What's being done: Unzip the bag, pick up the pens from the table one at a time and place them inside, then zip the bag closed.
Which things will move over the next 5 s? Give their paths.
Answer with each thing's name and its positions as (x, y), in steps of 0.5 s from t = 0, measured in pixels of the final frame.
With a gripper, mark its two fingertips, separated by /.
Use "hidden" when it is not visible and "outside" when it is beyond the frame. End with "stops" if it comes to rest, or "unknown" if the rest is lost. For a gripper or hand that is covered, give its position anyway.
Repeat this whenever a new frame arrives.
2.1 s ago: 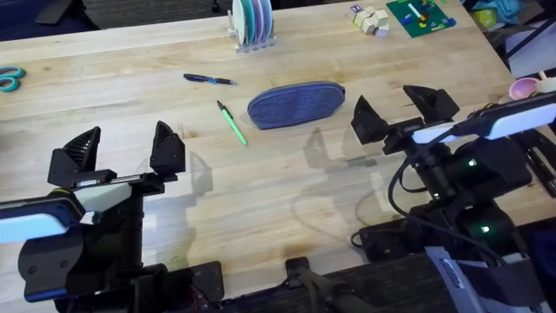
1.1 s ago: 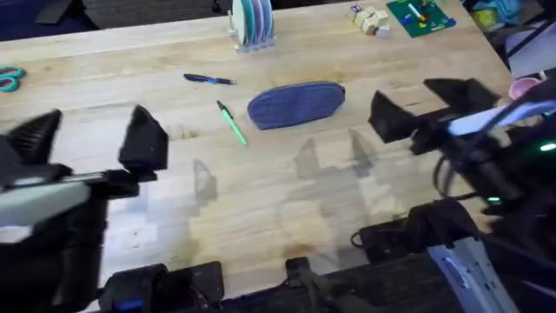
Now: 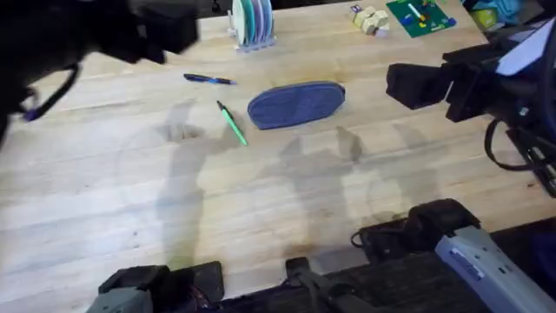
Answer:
robot's left gripper: outside/(189, 5) (243, 54)/(266, 96) (258, 80)/(274, 115) (264, 83)/(277, 112) (273, 99)/(274, 99) stops
robot's right gripper: (394, 62)/(446, 52) (393, 63)/(445, 52) (393, 63)/(445, 52) (390, 76)/(440, 66) (389, 80)/(439, 70) (371, 86)/(414, 84) (358, 63)/(384, 75) (343, 76)/(364, 90) (328, 75)/(337, 94) (330, 66)/(336, 85) (330, 66)/(336, 86)

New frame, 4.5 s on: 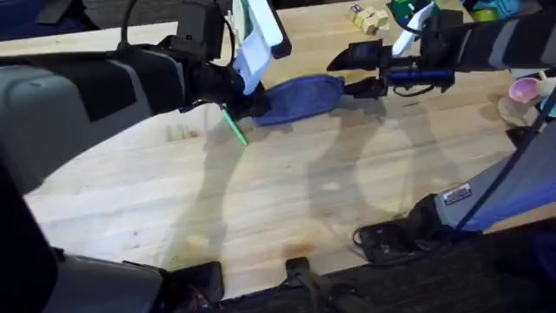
robot's left gripper: (272, 99)/(272, 99) (272, 99)/(272, 99) (272, 99)/(272, 99) (273, 99)/(273, 99) (279, 100)/(279, 101) (273, 99)/(273, 100) (270, 99)/(270, 99) (270, 99)/(271, 99) (271, 99)/(271, 99) (271, 99)/(271, 99) (266, 82)/(281, 115)
robot's right gripper: (330, 66)/(336, 85) (330, 66)/(336, 86) (333, 69)/(338, 81) (339, 77)/(339, 77) (351, 70)/(351, 70) (324, 69)/(324, 69) (285, 69)/(285, 69) (259, 83)/(259, 83) (262, 82)/(292, 72) (307, 79)/(340, 57) (325, 82)/(359, 51)

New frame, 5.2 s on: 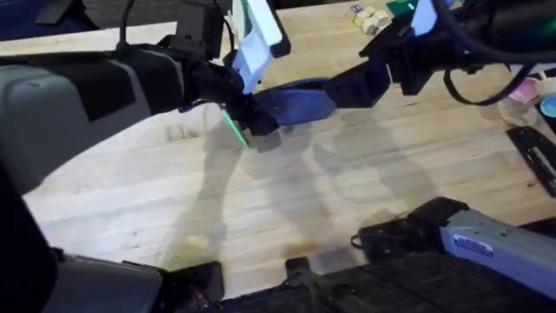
robot's left gripper: (264, 82)/(279, 116) (230, 69)/(252, 106) (206, 59)/(234, 99) stops
robot's right gripper: (325, 81)/(359, 50) (314, 80)/(346, 53) (310, 80)/(329, 38) (317, 83)/(321, 30) (318, 72)/(320, 39) (319, 55)/(319, 55) (311, 71)/(311, 71) (303, 83)/(303, 83) (298, 87)/(298, 87) (296, 100)/(296, 84) (296, 110)/(295, 75)

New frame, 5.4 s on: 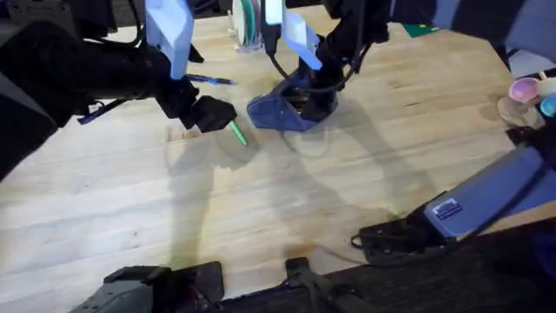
robot's left gripper: (206, 59)/(234, 99) (202, 57)/(232, 97) (174, 24)/(217, 60) (170, 33)/(206, 66) (189, 47)/(219, 74) (200, 62)/(226, 86) (202, 66)/(227, 87) (202, 70)/(228, 90) (221, 83)/(222, 84) (222, 83)/(222, 83) (215, 60)/(215, 60)
robot's right gripper: (299, 113)/(298, 78) (315, 101)/(318, 55) (339, 81)/(353, 17) (343, 91)/(358, 30) stops

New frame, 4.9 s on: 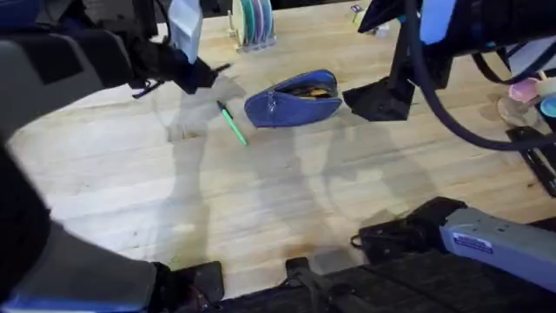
black and blue pen: (207, 75) (233, 55) (303, 61) (329, 60) (338, 77) (329, 86) (307, 94) stops
robot's left gripper: (214, 70)/(214, 70) (245, 43)/(245, 44) (309, 60)/(309, 60) (329, 57)/(329, 57) (339, 74)/(340, 74) (332, 83)/(332, 83) (306, 93)/(306, 93) (295, 78)/(316, 108) (291, 63)/(317, 96) (216, 72)/(258, 95) (198, 91)/(241, 111)
robot's right gripper: (342, 91)/(357, 30) (361, 86)/(385, 12) (380, 88)/(413, 3) (380, 88)/(413, 3) (380, 88)/(413, 3) (380, 88)/(413, 3) (379, 90)/(410, 4) stops

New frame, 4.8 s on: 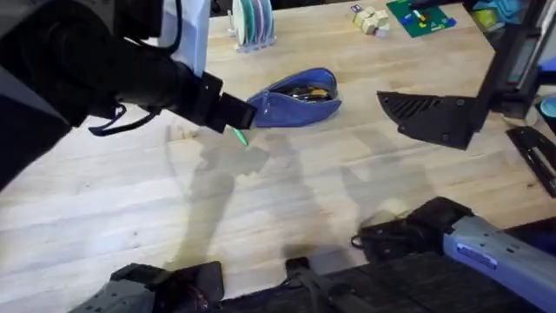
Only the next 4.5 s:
green pen: (232, 123) (232, 123) (232, 123) (232, 123) (227, 125) (223, 127) (218, 123) (215, 71) (281, 43) (313, 63)
robot's left gripper: (199, 89)/(242, 109) (195, 90)/(240, 104) (192, 118)/(233, 109) (205, 124)/(242, 115) (209, 128)/(239, 122) (222, 126)/(223, 126) (219, 122)/(219, 122) (216, 62)/(216, 62) (287, 26)/(287, 26) (317, 74)/(317, 74)

